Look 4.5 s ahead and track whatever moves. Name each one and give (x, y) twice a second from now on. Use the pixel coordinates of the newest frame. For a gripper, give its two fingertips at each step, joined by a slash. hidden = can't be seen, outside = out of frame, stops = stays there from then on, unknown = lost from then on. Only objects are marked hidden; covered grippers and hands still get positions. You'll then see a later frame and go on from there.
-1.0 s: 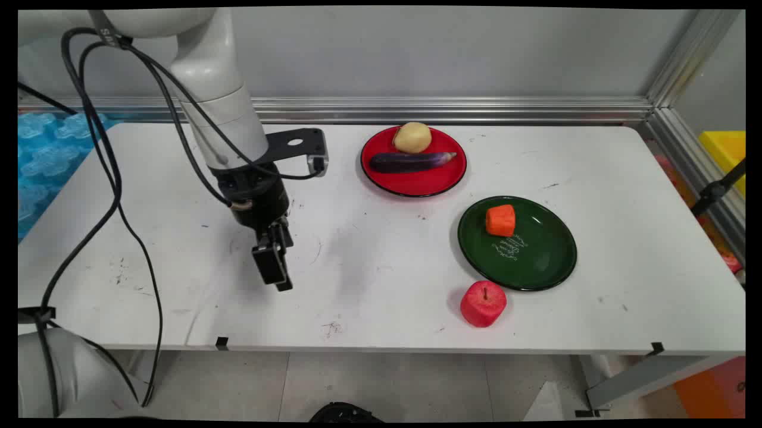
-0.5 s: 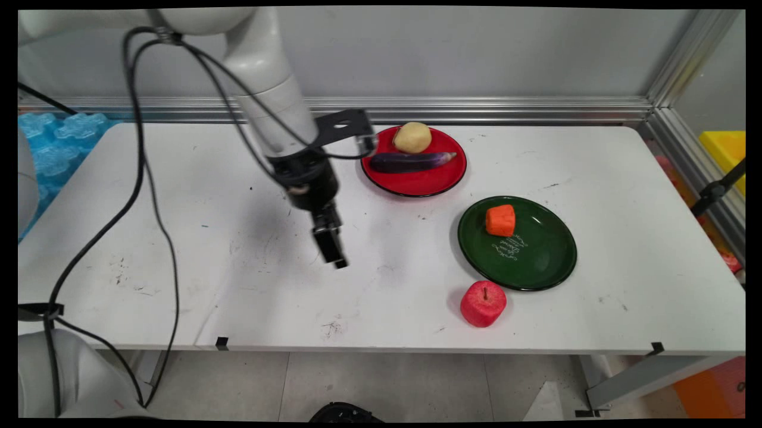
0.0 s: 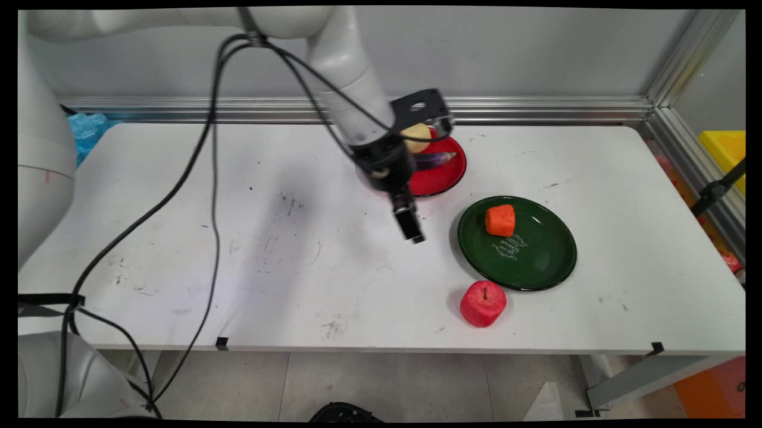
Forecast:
orange carrot piece: (500, 220) (500, 220) (500, 220) (500, 220) (500, 219) (500, 217) (501, 212) (482, 192) (448, 168) (430, 158)
robot gripper: (418, 241)/(411, 203) (467, 228)/(460, 193) (493, 229)/(486, 195) (501, 234)/(494, 203) (501, 235)/(496, 210) (502, 233)/(497, 212) (502, 228)/(497, 207) (484, 208)/(478, 186) (449, 184)/(445, 163) (430, 174)/(426, 153)

